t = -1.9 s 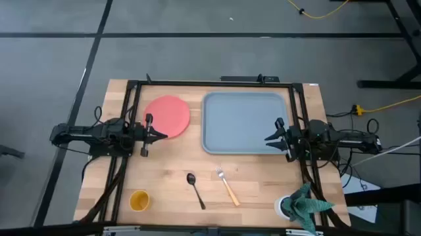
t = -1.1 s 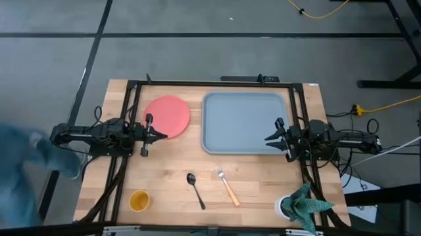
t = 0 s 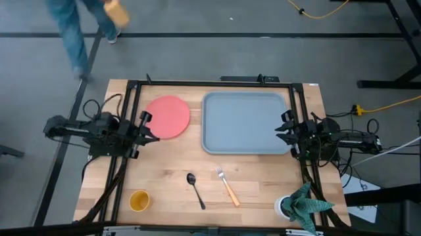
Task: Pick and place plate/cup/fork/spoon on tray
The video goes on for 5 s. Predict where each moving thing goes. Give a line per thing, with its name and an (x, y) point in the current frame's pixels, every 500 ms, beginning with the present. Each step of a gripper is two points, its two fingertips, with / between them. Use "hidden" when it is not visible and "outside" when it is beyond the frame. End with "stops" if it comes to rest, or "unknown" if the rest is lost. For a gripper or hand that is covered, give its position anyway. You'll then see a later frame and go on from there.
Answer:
robot's left gripper: (159, 140)/(159, 140) (161, 161)/(161, 161) (159, 176)/(159, 176) (160, 179)/(160, 179) (178, 152)/(178, 153) (193, 170)/(191, 175) (187, 182)/(183, 187) (183, 188)/(178, 193) (156, 214)/(150, 216) (156, 219)/(151, 222) (180, 202)/(177, 206)
robot's right gripper: (277, 134)/(275, 130) (271, 137)/(270, 133) (270, 138)/(268, 134) stops

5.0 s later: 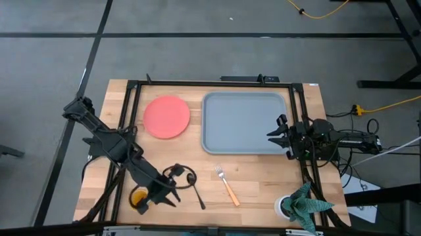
robot's left gripper: (180, 202)/(177, 206) (164, 193)/(163, 197) (143, 191)/(144, 195) (142, 191)/(143, 195) (143, 190)/(143, 194) (146, 191)/(145, 195) (146, 194)/(146, 197) (146, 195)/(146, 197) (148, 195)/(147, 197) (150, 196)/(150, 198) (144, 195)/(144, 202)

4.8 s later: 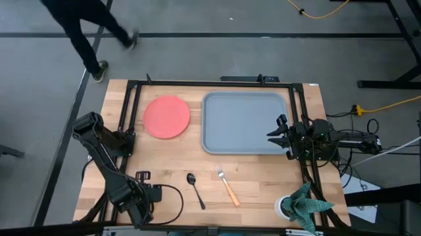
yellow cup: (143, 203) (144, 203) (144, 204) (143, 204) (143, 204) (142, 203) (144, 199) (162, 164) (196, 112) (218, 97) (218, 101)
robot's left gripper: (150, 196)/(150, 202) (145, 203)/(145, 210) (144, 204)/(145, 211) (134, 196)/(136, 202) (133, 195)/(137, 200) (135, 194)/(139, 199) (146, 191)/(146, 191) (163, 157)/(163, 157) (210, 95)/(210, 95) (216, 92)/(216, 92) (219, 94)/(219, 94)

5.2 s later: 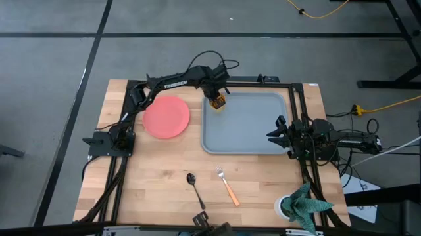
robot's left gripper: (216, 98)/(216, 98) (216, 98)/(216, 99) (216, 96)/(217, 98) (218, 95)/(218, 96) (218, 95)/(218, 96) (218, 92)/(218, 93) (190, 105)/(191, 106) (165, 123)/(166, 124) (162, 138)/(162, 139) (165, 139)/(165, 140) (168, 144)/(168, 145)

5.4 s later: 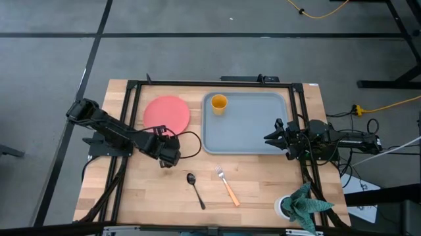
pink plate: (166, 117) (166, 117) (166, 117) (166, 116) (166, 115) (169, 116) (193, 118) (230, 119) (259, 120) (255, 122) (252, 125)
robot's left gripper: (171, 143)/(172, 147) (171, 137)/(172, 142) (169, 137)/(169, 142) (167, 136)/(167, 140) (165, 132)/(166, 136) (170, 135)/(170, 135) (179, 121)/(179, 121) (226, 120)/(226, 120) (244, 138)/(244, 138) (241, 139)/(241, 140) (241, 134)/(241, 136)
robot's right gripper: (265, 142)/(264, 138) (265, 142)/(264, 138) (265, 142)/(264, 138) (265, 142)/(264, 138) (265, 142)/(264, 138) (265, 142)/(264, 138) (265, 142)/(264, 138) (286, 149)/(282, 145) (318, 163)/(314, 159) (314, 164)/(310, 160) (311, 164)/(307, 160)

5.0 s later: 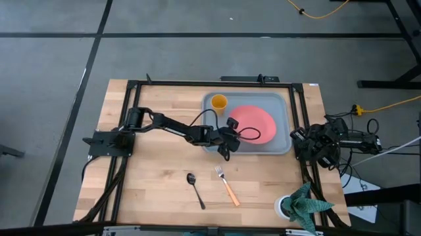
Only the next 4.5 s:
robot's left gripper: (241, 134)/(241, 136) (243, 133)/(243, 135) (244, 129)/(243, 131) (244, 130)/(243, 131) (244, 129)/(244, 131) (246, 135)/(245, 136) (246, 134)/(246, 136) (246, 141)/(245, 142) (204, 138)/(204, 140) (174, 135)/(174, 137)

